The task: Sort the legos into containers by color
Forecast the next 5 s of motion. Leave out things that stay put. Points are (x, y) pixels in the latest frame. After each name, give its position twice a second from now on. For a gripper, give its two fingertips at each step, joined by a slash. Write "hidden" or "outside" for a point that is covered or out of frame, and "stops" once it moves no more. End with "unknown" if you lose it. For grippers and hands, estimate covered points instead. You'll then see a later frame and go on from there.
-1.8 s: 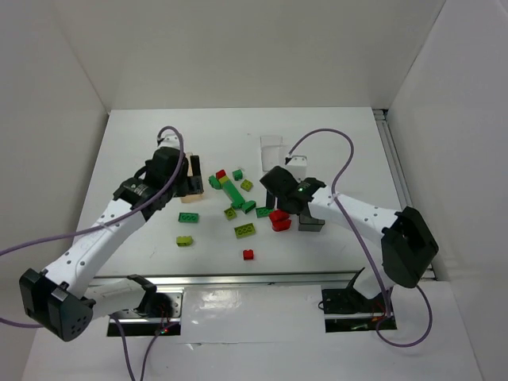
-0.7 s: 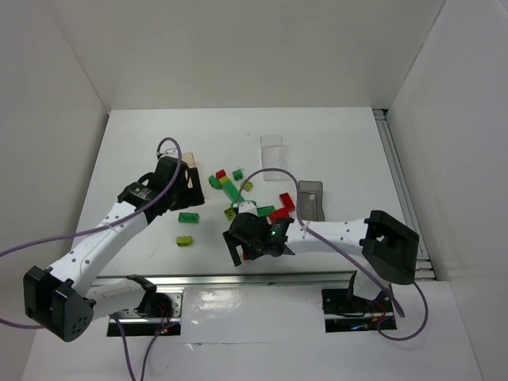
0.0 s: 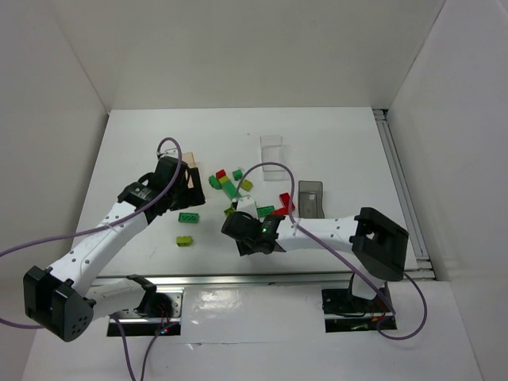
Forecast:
small red square brick: hidden hidden (275, 157) (274, 157) (273, 157) (273, 157) (273, 157) (274, 158) (273, 170) stops
red rounded brick: (279, 215) (279, 215) (279, 215) (279, 215) hidden hidden hidden (271, 148) stops
robot's right gripper: (243, 246)/(253, 242) (274, 155)/(284, 156) (267, 143)/(289, 144) (261, 185)/(285, 183) (268, 216)/(293, 212) (271, 218)/(289, 213) (270, 170)/(290, 170) (266, 140)/(286, 141) (278, 163)/(295, 163) (277, 209)/(295, 207) (283, 204)/(302, 202)

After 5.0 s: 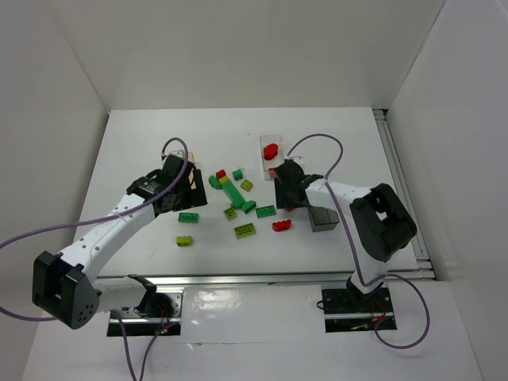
red rectangular brick: (287, 202) (286, 191) (272, 152) (273, 155) (274, 160) (274, 160) hidden hidden (274, 160) hidden (274, 160)
red curved brick: (281, 225) (281, 225) (281, 225) (281, 225) (281, 225) (281, 225) hidden hidden (273, 148) stops
robot's left gripper: (176, 206)/(202, 201) (176, 206)/(203, 201) (176, 202)/(203, 196) (176, 199)/(203, 194) (177, 199)/(204, 194) (177, 201)/(204, 196) (178, 202)/(204, 196) (177, 202)/(203, 197) (181, 205)/(207, 201) (197, 188)/(220, 181) (163, 181)/(188, 167)
robot's right gripper: (283, 204)/(302, 202) (282, 193)/(291, 192) (265, 141)/(282, 141) (281, 179)/(303, 180) (270, 218)/(294, 214) (271, 226)/(291, 222) (269, 202)/(287, 199) (267, 151)/(288, 150) (277, 157)/(286, 157) (255, 195)/(271, 192) (230, 201)/(246, 192)

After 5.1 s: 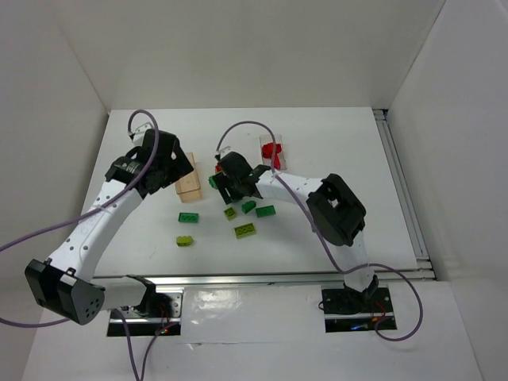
red oblong brick: (219, 169) hidden (218, 183) hidden hidden hidden hidden (251, 173) (250, 176) stops
lime and green two-layer block: hidden hidden (223, 190) hidden hidden hidden hidden (248, 183) (248, 187) stops
green square brick: hidden hidden (229, 198) (229, 198) (229, 197) (231, 194) (235, 193) (240, 191) (240, 194) stops
green square brick: hidden (232, 194) (235, 206) (236, 207) (236, 206) (236, 205) (235, 204) (234, 203) (233, 206) stops
green sloped brick: (235, 198) (233, 198) (237, 211) (237, 211) (237, 211) (237, 210) (233, 209) (229, 208) (228, 211) stops
robot's left gripper: (163, 182)/(187, 168) (165, 185)/(190, 173) (184, 195)/(207, 187) (210, 208)/(230, 194) (217, 198)/(232, 186) (223, 191)/(230, 188) (235, 165)/(242, 165) (247, 182)/(249, 184) (248, 186)/(248, 189) stops
robot's right gripper: (227, 197)/(243, 188) (222, 192)/(234, 185) (242, 202)/(262, 193) (265, 186)/(287, 181) (265, 186)/(287, 182) (268, 185)/(290, 181) (268, 181)/(289, 178) (261, 174)/(275, 169) (256, 184)/(262, 178) (256, 180)/(258, 176) (251, 186)/(253, 182)

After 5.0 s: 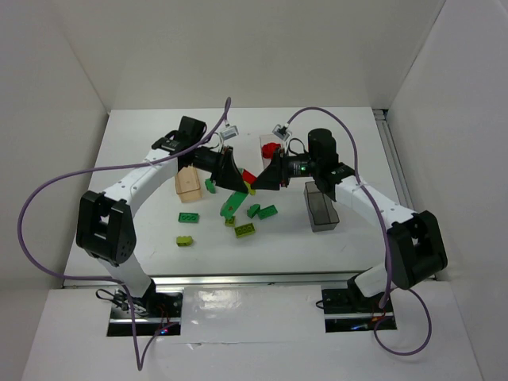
red oblong brick: (250, 178) (259, 164) (275, 147) (272, 155) (270, 160) (270, 160) (270, 160) hidden hidden hidden (270, 160)
lime and green two-layer block: (247, 189) (245, 189) (228, 174) (223, 169) (225, 168) (238, 169) (236, 163) (228, 162) (225, 161) (227, 162) (230, 195)
green square brick: (238, 197) (237, 198) (223, 182) (220, 178) (221, 178) (234, 179) (234, 173) (227, 172) (226, 175) (244, 176) (260, 176)
green square brick: (234, 202) (233, 204) (221, 189) (219, 184) (220, 184) (232, 186) (233, 181) (228, 180) (228, 182) (245, 182) (262, 183)
green square brick: (230, 208) (229, 210) (219, 195) (219, 191) (219, 190) (232, 192) (234, 187) (230, 187) (229, 188) (247, 189) (264, 189)
green sloped brick: (225, 214) (224, 215) (215, 201) (216, 198) (218, 197) (230, 199) (233, 194) (229, 194) (229, 195) (246, 196) (264, 195)
robot's left gripper: (248, 187)/(248, 190) (243, 189)/(244, 192) (224, 174)/(229, 174) (217, 169)/(224, 168) (218, 169)/(225, 168) (237, 170)/(240, 169) (232, 165)/(237, 162) (223, 166)/(229, 162) (220, 163)/(227, 159) (224, 158)/(231, 155) (225, 195)/(233, 193)
robot's right gripper: (251, 186)/(253, 182) (258, 173)/(263, 170) (273, 155)/(282, 155) (265, 152)/(283, 153) (278, 158)/(290, 159) (248, 192)/(262, 187) (230, 189)/(249, 184) (229, 189)/(242, 186) (227, 192)/(235, 189) (244, 192)/(253, 190) (262, 192)/(272, 190)

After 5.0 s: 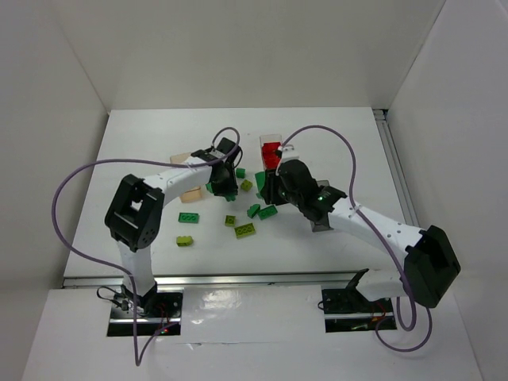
green square brick: (260, 176) (262, 180) (253, 191) (250, 196) (249, 195) (251, 196) (250, 194) (238, 171) (191, 173) (188, 173) (185, 173)
green square brick: (262, 183) (264, 186) (256, 198) (252, 203) (252, 202) (253, 202) (253, 201) (259, 190) (262, 185) (257, 193) (251, 199)
green square brick: (264, 189) (266, 193) (259, 204) (255, 209) (255, 208) (255, 209) (255, 208) (262, 197) (265, 192) (259, 199) (253, 206)
green sloped brick: (264, 195) (265, 200) (258, 211) (255, 217) (254, 216) (254, 216) (254, 215) (260, 205) (264, 199) (259, 207) (253, 214)
robot's left gripper: (225, 195)/(233, 193) (220, 177)/(241, 175) (238, 183)/(248, 189) (248, 184)/(251, 193) (241, 173)/(242, 182) (251, 192)/(251, 200) (251, 190)/(251, 193) (239, 171)/(242, 171) (189, 173)/(195, 170) (178, 171)/(200, 163) (231, 178)/(239, 183)
robot's right gripper: (262, 192)/(272, 190) (267, 197)/(275, 194) (259, 208)/(264, 203) (257, 214)/(259, 208) (257, 212)/(259, 207) (256, 212)/(259, 207) (256, 212)/(259, 207) (260, 201)/(266, 197) (264, 195)/(271, 192) (262, 198)/(269, 195) (255, 210)/(258, 206)

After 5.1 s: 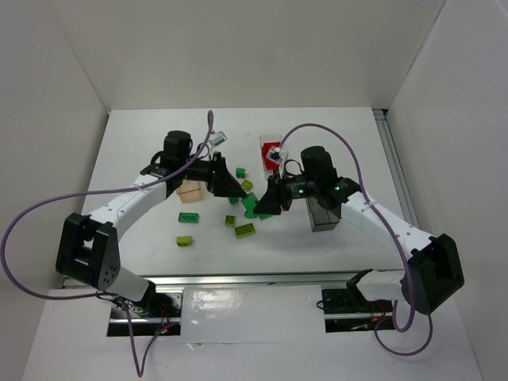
green square brick: (249, 199) (249, 201) (247, 202) (230, 181) (208, 170) (187, 168) (190, 187) (194, 193) stops
green square brick: (252, 206) (251, 208) (249, 209) (235, 210) (202, 210) (208, 206) stops
green sloped brick: (252, 214) (251, 216) (250, 217) (252, 212) (251, 206) (251, 202) (238, 197) (200, 178) (190, 176) (189, 182) (189, 181)
small lime square brick: (230, 221) (230, 221) (230, 221) (230, 221) (240, 214) stops
robot's left gripper: (241, 187)/(245, 194) (251, 196)/(249, 203) (252, 200)/(252, 203) (236, 178)/(238, 178) (208, 172)/(214, 170) (179, 161)/(187, 158) (173, 167)/(194, 159) (143, 173)/(163, 159) (150, 212)/(167, 197) (164, 225)/(176, 208) (175, 231)/(183, 215)
robot's right gripper: (253, 210)/(256, 205) (252, 212)/(255, 207) (252, 213)/(254, 209) (252, 207)/(256, 203) (251, 199)/(256, 196) (251, 199)/(257, 197) (238, 195)/(244, 193) (196, 172)/(203, 169) (175, 172)/(193, 163) (216, 161)/(235, 154) (224, 167)/(243, 160)

